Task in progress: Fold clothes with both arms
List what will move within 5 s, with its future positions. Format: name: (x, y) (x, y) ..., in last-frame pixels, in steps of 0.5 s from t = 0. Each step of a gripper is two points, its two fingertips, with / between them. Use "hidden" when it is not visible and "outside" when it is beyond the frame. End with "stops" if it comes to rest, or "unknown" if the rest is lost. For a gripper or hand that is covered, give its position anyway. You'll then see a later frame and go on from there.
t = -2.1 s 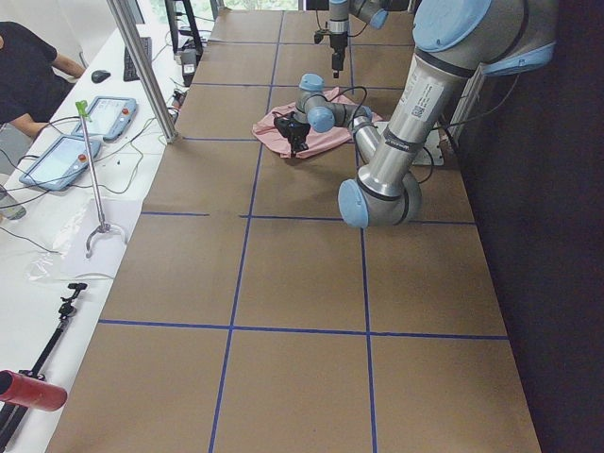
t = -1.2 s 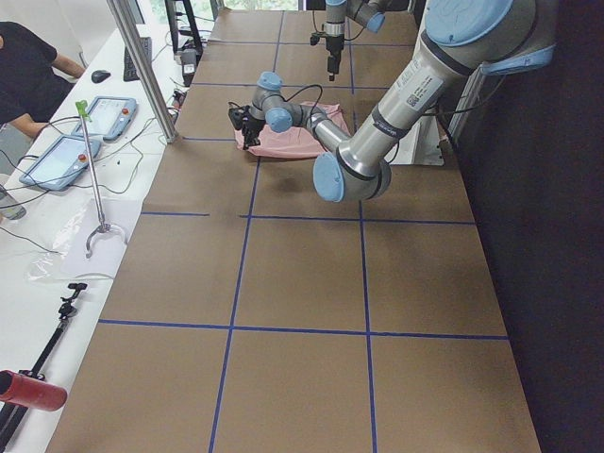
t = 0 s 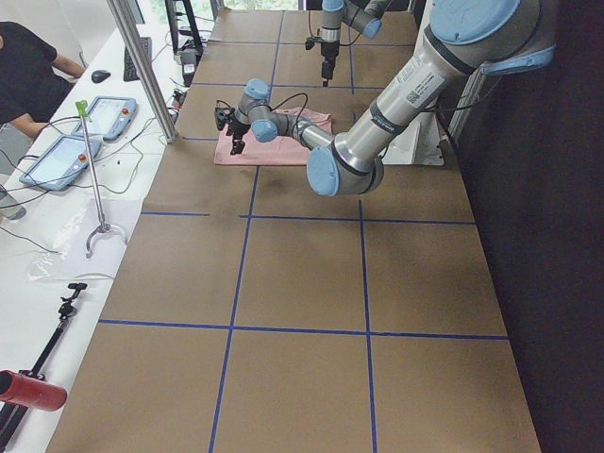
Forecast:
robot's left gripper: (233, 154)/(229, 138) (283, 159)/(273, 142) (327, 165)/(313, 151) (339, 163)/(325, 151) (341, 166)/(327, 154) (340, 165)/(329, 156) (335, 160)/(334, 159) (337, 153)/(336, 153) stops
robot's right gripper: (325, 87)/(329, 80) (323, 87)/(327, 80) (322, 87)/(326, 80) (322, 87)/(326, 80) (322, 87)/(326, 80) (322, 86)/(326, 80) (321, 86)/(326, 80) (318, 92)/(324, 85) (318, 110)/(326, 102) (323, 117)/(331, 107) (324, 119)/(332, 110)

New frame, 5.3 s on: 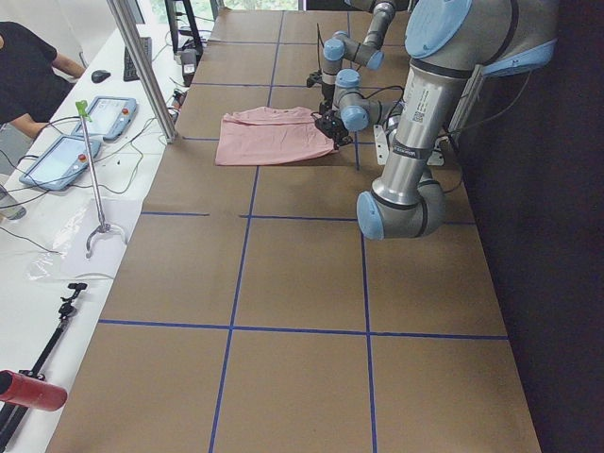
pink shirt: (277, 136) (277, 136) (277, 136) (278, 136) (281, 136) (284, 137) (287, 138) (292, 139) (291, 140) (286, 141) (275, 141)
robot's left gripper: (336, 149)/(336, 149) (336, 148)/(336, 148) (336, 148)/(336, 148) (336, 149)/(336, 149) (336, 149)/(336, 149) (339, 150)/(338, 150) (353, 143)/(353, 143) (353, 140)/(353, 140) (327, 145)/(327, 145) (313, 145)/(312, 145) (265, 152)/(262, 147)
robot's right gripper: (324, 121)/(331, 112) (322, 121)/(330, 112) (322, 120)/(329, 111) (324, 119)/(327, 116) (325, 118)/(325, 117) (326, 112)/(326, 112) (333, 106)/(334, 106) (336, 106)/(337, 105) (320, 108)/(321, 108) (304, 110)/(304, 110) (264, 113)/(265, 112)

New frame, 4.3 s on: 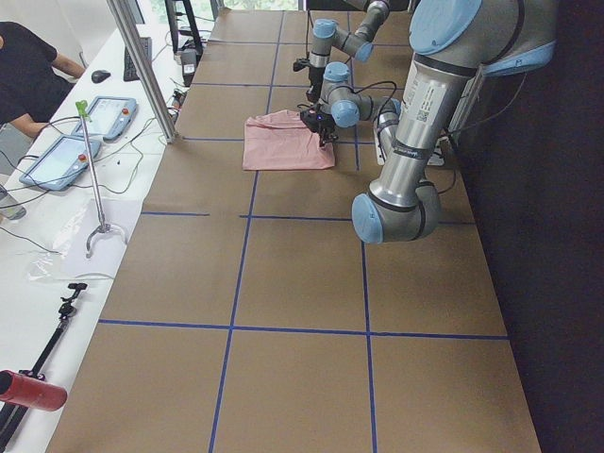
pink shirt: (290, 141) (280, 141) (272, 139) stops
robot's left gripper: (321, 146)/(321, 145) (286, 147)/(286, 146) (246, 159)/(239, 146) (244, 162)/(236, 143) (229, 163)/(222, 143) (202, 185)/(205, 162) (189, 244)/(205, 219) (219, 305)/(239, 276) (228, 333)/(247, 302) (235, 332)/(253, 303) (238, 333)/(256, 303)
robot's right gripper: (312, 110)/(313, 110) (283, 111)/(283, 111) (245, 111)/(250, 109) (232, 104)/(245, 100) (225, 76)/(237, 70) (249, 34)/(253, 25) (288, 5)/outside outside outside outside (300, 8)/(301, 1)

